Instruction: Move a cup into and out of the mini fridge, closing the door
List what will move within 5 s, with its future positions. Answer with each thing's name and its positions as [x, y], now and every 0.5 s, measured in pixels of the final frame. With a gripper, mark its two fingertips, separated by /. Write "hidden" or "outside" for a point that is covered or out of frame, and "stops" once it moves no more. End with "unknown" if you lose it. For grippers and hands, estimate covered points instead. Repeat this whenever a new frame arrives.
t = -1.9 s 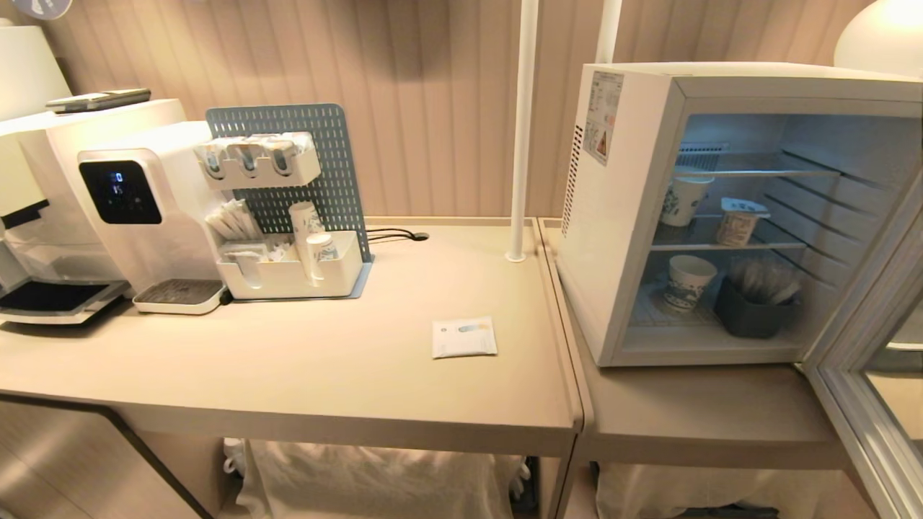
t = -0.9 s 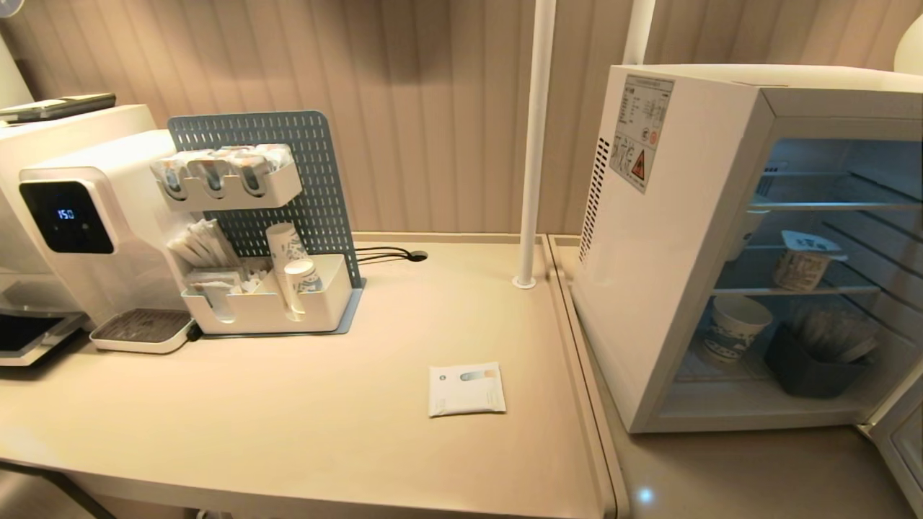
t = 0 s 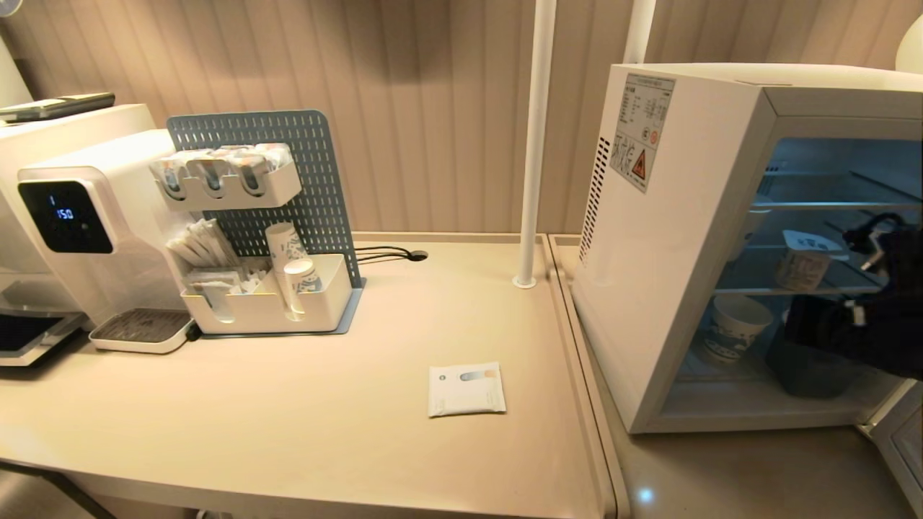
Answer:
white yogurt cup with fruit print: [805, 261] [805, 261] [805, 261] [805, 261] [805, 261] [805, 261] [805, 261] [811, 267] [831, 287] [867, 314] hidden
robot's right gripper: [785, 311]/[787, 311] [786, 291]/[788, 291] [801, 273]/[810, 274] [776, 237]/[835, 240] [757, 252]/[832, 256] [753, 242]/[832, 248] [768, 247]/[829, 252] [784, 256]/[812, 258] [792, 271]/[822, 272] [824, 299]/[856, 300] outside

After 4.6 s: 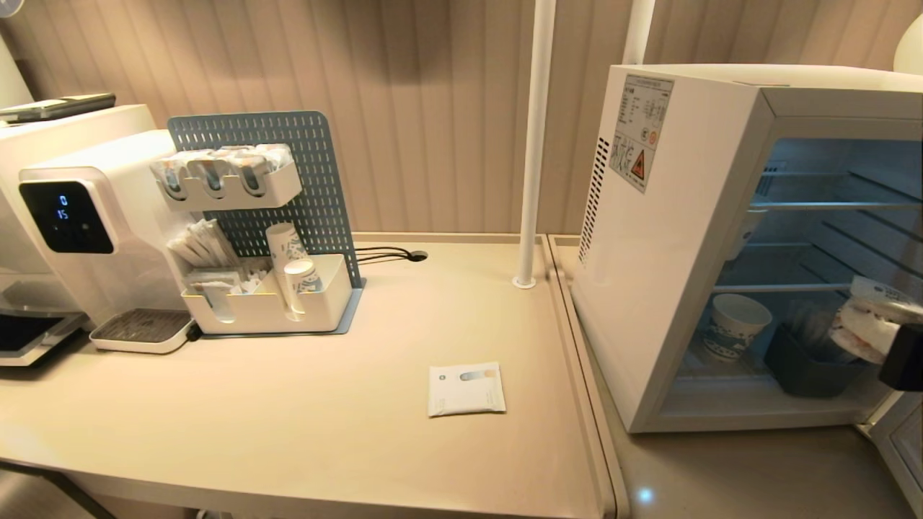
white yogurt cup with fruit print: [874, 320] hidden hidden hidden hidden [882, 46] [880, 50] [886, 49] stops
robot's right gripper: [841, 307]/[874, 308] outside outside outside [919, 2]/outside [841, 50]/[871, 53] [819, 85]/[849, 87] [829, 82]/[859, 84] [809, 94]/[866, 98] [830, 85]/[899, 92] [862, 87]/outside

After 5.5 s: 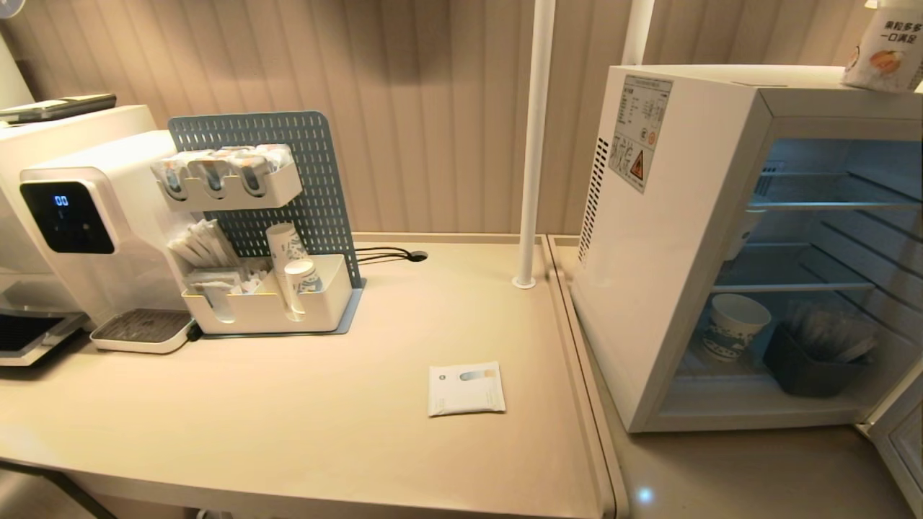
white yogurt cup with fruit print: [887, 45] [887, 45] [887, 45] [887, 45] [887, 45] [874, 43] [789, 40] [728, 40] [697, 42] [639, 40] [587, 39]
mini fridge door with glass window: [904, 435] [904, 435] [904, 435] [904, 435] [904, 435] [899, 429] [887, 379] [868, 307] [851, 288] [827, 281] [795, 275]

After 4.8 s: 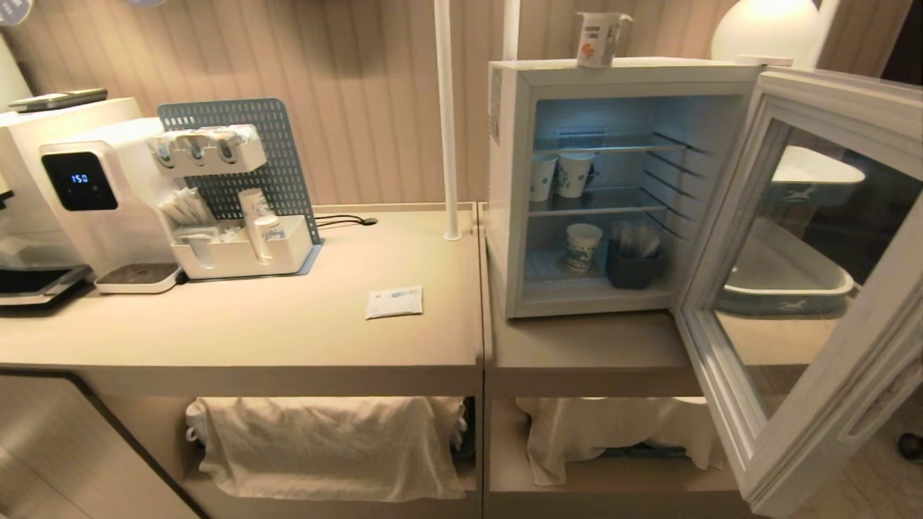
white yogurt cup with fruit print: [598, 39] [569, 40] [558, 40] [560, 40] [539, 40] [476, 42] stops
mini fridge door with glass window: [803, 277] [783, 273] [775, 272] [777, 272] [756, 272] [700, 277] [672, 276] [645, 275] [619, 274] [544, 232] [528, 211]
robot's right gripper: outside outside outside outside outside outside outside [737, 329]/[737, 330] [624, 304]/[625, 305] [548, 249]/[550, 250] [541, 227]/[543, 227]

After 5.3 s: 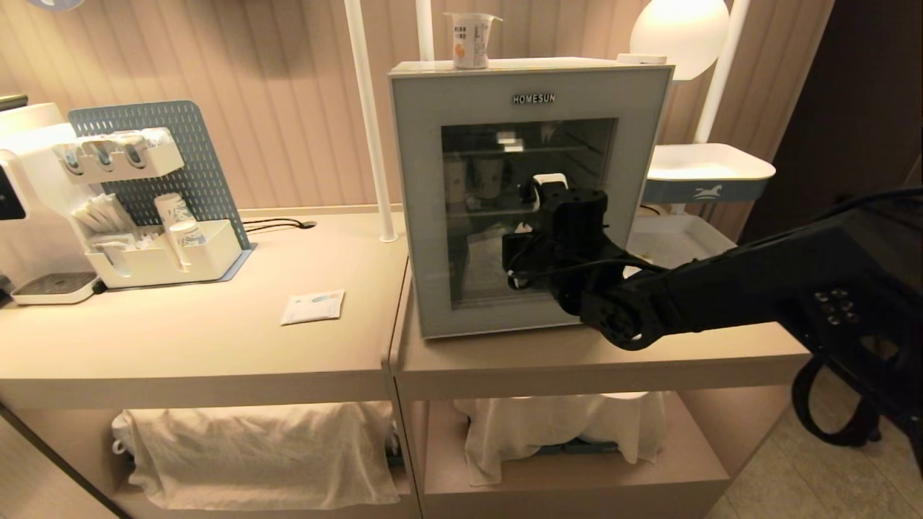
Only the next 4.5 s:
robot's right gripper: [520, 225]/[522, 225] [519, 238]/[520, 238] [649, 201]/[652, 201] [870, 65]/[871, 66] outside outside outside outside stops

